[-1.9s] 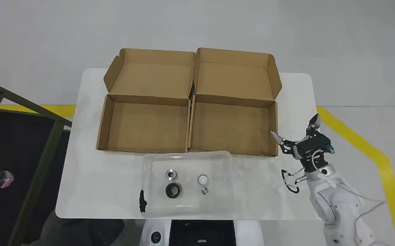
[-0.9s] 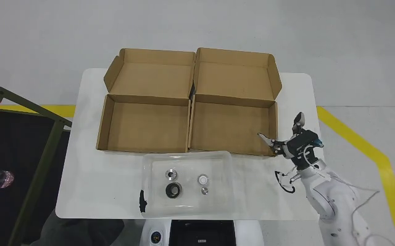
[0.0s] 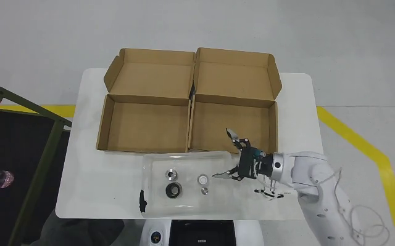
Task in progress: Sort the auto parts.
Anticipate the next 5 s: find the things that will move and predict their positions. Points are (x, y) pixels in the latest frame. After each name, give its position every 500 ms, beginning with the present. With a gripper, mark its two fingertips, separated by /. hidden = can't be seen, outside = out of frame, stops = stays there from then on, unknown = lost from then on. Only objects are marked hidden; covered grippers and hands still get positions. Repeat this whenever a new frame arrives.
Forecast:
white plastic bottle: (203, 180) (203, 180) (203, 180) hidden hidden (194, 174) (188, 159) (193, 145) (206, 134) (210, 124) (208, 120)
robot's right gripper: (213, 179)/(223, 132) (202, 202)/(201, 153) (205, 206)/(202, 160) (201, 201)/(200, 162) (197, 187)/(197, 174) (188, 181)/(188, 168) (183, 167)/(185, 151) (187, 153)/(191, 136) (199, 141)/(204, 125) (205, 129)/(209, 116) (204, 125)/(208, 114)

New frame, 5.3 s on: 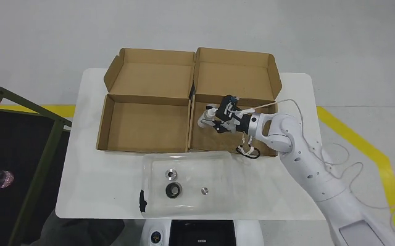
robot's right gripper: (202, 121)/(206, 110) (202, 118)/(206, 109) (198, 125)/(208, 103) (200, 132)/(211, 99) (197, 155)/(205, 113) (196, 183)/(199, 140) (197, 194)/(197, 155) (199, 198)/(198, 165) (204, 203)/(201, 171) (205, 202)/(202, 174) (204, 196)/(203, 181)

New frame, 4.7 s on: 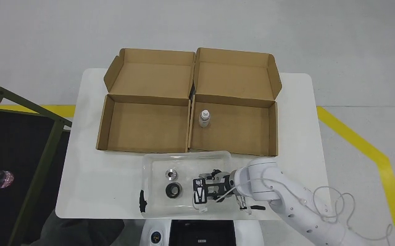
small glass vial with silver cap: hidden hidden hidden (192, 161) (194, 153) (204, 140) (216, 128) hidden hidden hidden hidden
robot's right gripper: (205, 200)/(203, 175) (202, 193)/(202, 187) (196, 188)/(195, 181) (189, 171)/(189, 163) (190, 156)/(191, 149) (199, 142)/(201, 135) (213, 131)/(215, 125) (216, 125)/(218, 119) (217, 125)/(219, 120) (215, 127)/(217, 121) (214, 127)/(220, 111)

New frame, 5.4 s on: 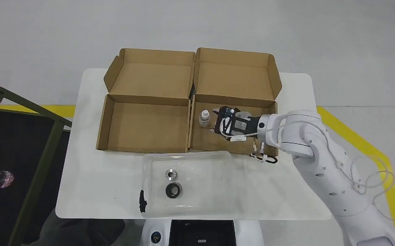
silver metal bushing: (172, 175) (172, 175) (172, 175) (172, 175) (172, 175) hidden hidden hidden hidden (164, 169) (165, 160)
robot's right gripper: (210, 132)/(215, 112) (188, 154)/(191, 131) (172, 176)/(172, 153) (170, 183)/(168, 163) (175, 182)/(174, 163) (174, 185)/(173, 167) (172, 185)/(171, 166) (169, 185)/(168, 167) (166, 180)/(165, 168) (162, 178)/(161, 165) (161, 169)/(160, 155)

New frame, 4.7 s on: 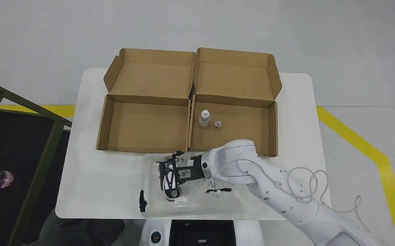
silver metal bushing: (164, 169) (165, 154) (166, 141) (167, 132) (166, 120) hidden hidden hidden hidden hidden hidden
robot's right gripper: (160, 176)/(160, 163) (161, 163)/(161, 149) (163, 148)/(164, 134) (161, 140)/(163, 125) (160, 126)/(163, 112) (160, 122)/(162, 110) (163, 121)/(165, 111) (168, 122)/(169, 112) (170, 123)/(171, 113) (169, 124)/(170, 110) (156, 124)/(158, 108)

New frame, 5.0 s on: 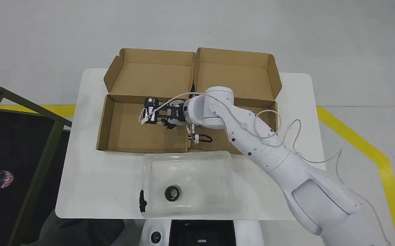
black bearing ring: (173, 193) (173, 193) (173, 193) hidden (173, 193) (173, 193) (173, 193) (173, 193) (171, 190) (167, 180) (166, 167)
robot's right gripper: (156, 124)/(158, 108) (155, 144)/(156, 125) (162, 175)/(161, 154) (164, 192)/(163, 171) (175, 200)/(173, 180) (179, 202)/(176, 181) (176, 203)/(172, 181) (173, 201)/(169, 180) (168, 199)/(165, 181) (165, 192)/(162, 174) (164, 178)/(162, 158)

